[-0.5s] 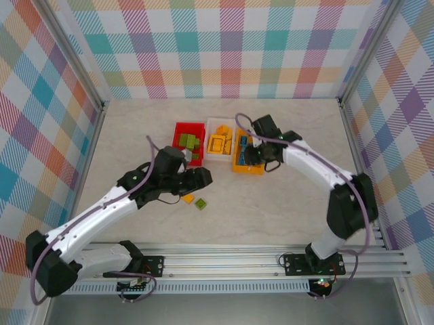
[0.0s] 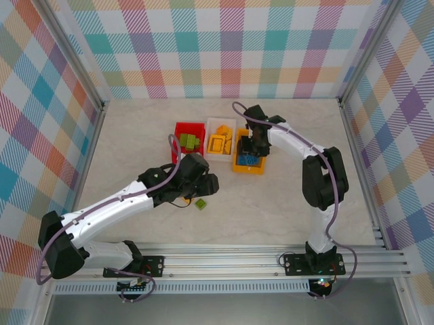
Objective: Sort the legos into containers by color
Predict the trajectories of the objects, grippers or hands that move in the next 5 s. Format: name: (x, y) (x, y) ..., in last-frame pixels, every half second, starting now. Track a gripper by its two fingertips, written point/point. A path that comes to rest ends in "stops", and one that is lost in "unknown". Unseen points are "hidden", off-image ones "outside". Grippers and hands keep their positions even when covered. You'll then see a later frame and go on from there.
small green lego brick: (201, 204) hidden hidden hidden hidden (191, 148) (192, 149) stops
robot's left gripper: (199, 186)/(214, 184) (198, 200)/(213, 207) (197, 197)/(209, 207) (197, 200)/(206, 208) (196, 185)/(203, 188) (182, 139)/(189, 139) (179, 147)/(191, 146) (162, 139)/(176, 135) (131, 181)/(144, 175) (140, 183)/(152, 177) (182, 163)/(196, 159)
robot's right gripper: (241, 153)/(254, 154) (243, 159)/(258, 158) (248, 200)/(262, 199) (250, 202)/(264, 201) (243, 204)/(256, 202) (204, 187)/(217, 181) (203, 185)/(217, 179) (194, 198)/(209, 188) (183, 205)/(195, 193) (190, 196)/(194, 192) (217, 143)/(223, 142)

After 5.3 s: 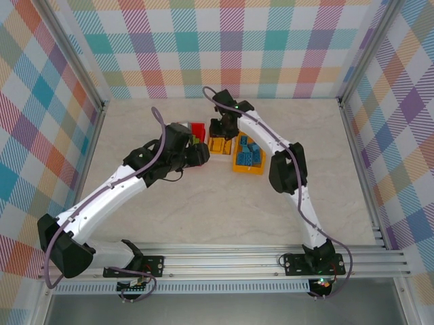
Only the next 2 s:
robot's left gripper: (191, 154)/(205, 151) (177, 152)/(198, 146) (119, 183)/(145, 173) (124, 186)/(149, 182) (134, 167)/(157, 163)
robot's right gripper: (213, 135)/(219, 135) (215, 132)/(233, 133) (296, 162)/(322, 169) (292, 168)/(315, 171) (287, 157)/(310, 157)

